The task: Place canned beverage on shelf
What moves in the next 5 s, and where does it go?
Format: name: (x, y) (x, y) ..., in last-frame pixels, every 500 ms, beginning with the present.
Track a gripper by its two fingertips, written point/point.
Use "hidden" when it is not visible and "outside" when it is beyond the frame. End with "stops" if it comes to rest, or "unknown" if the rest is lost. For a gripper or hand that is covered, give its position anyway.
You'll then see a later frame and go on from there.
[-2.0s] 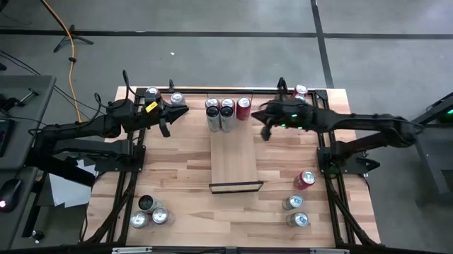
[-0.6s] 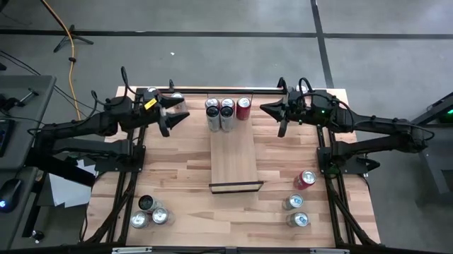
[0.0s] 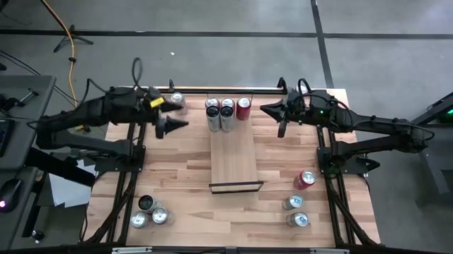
silver can with black top: (149, 205) hidden hidden hidden (149, 205) (150, 204) (151, 203) (164, 183) (185, 150) (216, 137) hidden
robot's left gripper: (183, 110)/(187, 124) (149, 165)/(157, 179) (136, 197)/(149, 211) (139, 193)/(150, 209) (140, 194)/(150, 210) (140, 194)/(149, 211) (142, 197)/(148, 206) (141, 188)/(146, 196) (170, 141)/(173, 149) (209, 129)/(210, 138) (214, 134)/(215, 144)

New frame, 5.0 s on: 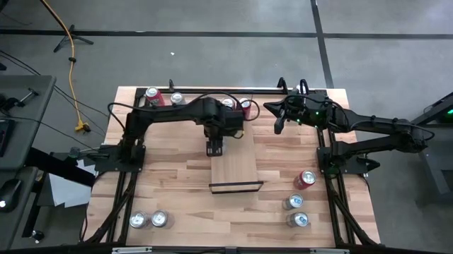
robot's left gripper: (214, 134)/(215, 144) (216, 134)/(216, 144) (216, 132)/(216, 146) (214, 120)/(216, 138) (190, 104)/(199, 119) (181, 100)/(190, 114) (179, 98)/(187, 111) (171, 87)/(178, 100) stops
robot's right gripper: (264, 104)/(264, 104) (264, 104)/(264, 104) (264, 104)/(264, 104) (262, 103)/(262, 102) (240, 120)/(242, 108) (229, 139)/(225, 123) (227, 144)/(218, 129) (223, 145)/(213, 130) (222, 141)/(214, 126) (224, 144)/(217, 128) (224, 142)/(223, 131)

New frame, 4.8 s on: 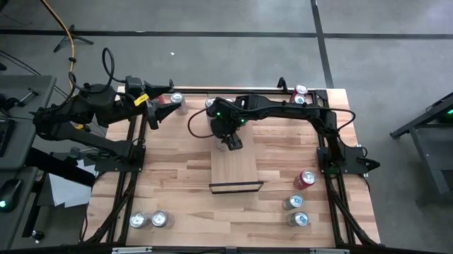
silver can with black top: (219, 140) hidden hidden hidden (244, 135) stops
robot's right gripper: (222, 141)/(218, 130) (229, 140)/(232, 130) (243, 134)/(248, 124) (248, 126)/(257, 120) (243, 128)/(253, 122) (241, 130)/(250, 123) (241, 130)/(250, 124) (238, 135)/(246, 127) (238, 133)/(247, 126) (237, 135)/(247, 125) (238, 125)/(247, 111)

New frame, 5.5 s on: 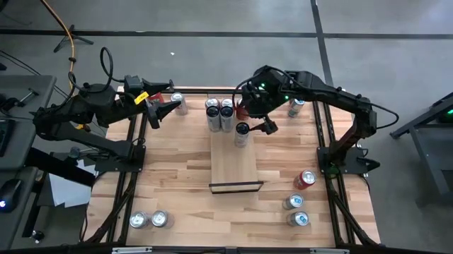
silver can with black top: (241, 135) (241, 135) (241, 135) (241, 135) hidden hidden (242, 119) stops
robot's right gripper: (247, 129)/(237, 110) (245, 132)/(237, 113) (250, 138)/(239, 122) (247, 137)/(235, 123) (245, 136)/(237, 126) (247, 124)/(247, 112) (242, 119)/(244, 108) (241, 119)/(242, 108) (242, 119)/(243, 108) stops

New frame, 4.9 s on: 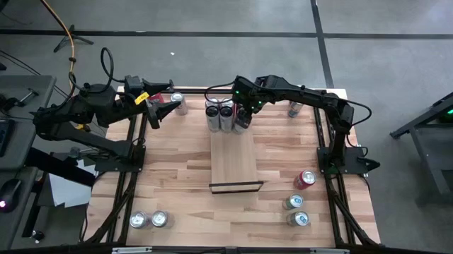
robot's left gripper: (170, 85)/(179, 100) (170, 85)/(179, 100) (170, 85)/(179, 100) (170, 85)/(179, 100) (170, 85)/(179, 100) (186, 96)/(194, 111) (186, 93)/(193, 107) stops
robot's right gripper: (240, 118)/(246, 109) (239, 119)/(246, 108) (239, 119)/(246, 107) (235, 117)/(244, 106) (236, 103)/(243, 91) (257, 103)/(263, 89) (270, 108)/(275, 98) (274, 98)/(283, 94) (294, 95)/(308, 96) (293, 98)/(307, 98) (293, 106)/(306, 107)

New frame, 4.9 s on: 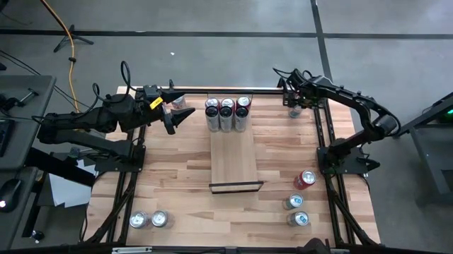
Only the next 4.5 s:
silver and light blue can: (297, 107) (298, 107) (294, 109) (276, 123) (258, 145) hidden (231, 150) stops
robot's right gripper: (293, 105)/(306, 107) (292, 103)/(305, 104) (292, 106)/(301, 104) (277, 121)/(281, 114) (244, 153)/(242, 143) (234, 153)/(231, 142) (231, 155)/(228, 144) (230, 156)/(227, 145) (232, 161)/(228, 144) (233, 146)/(230, 126)

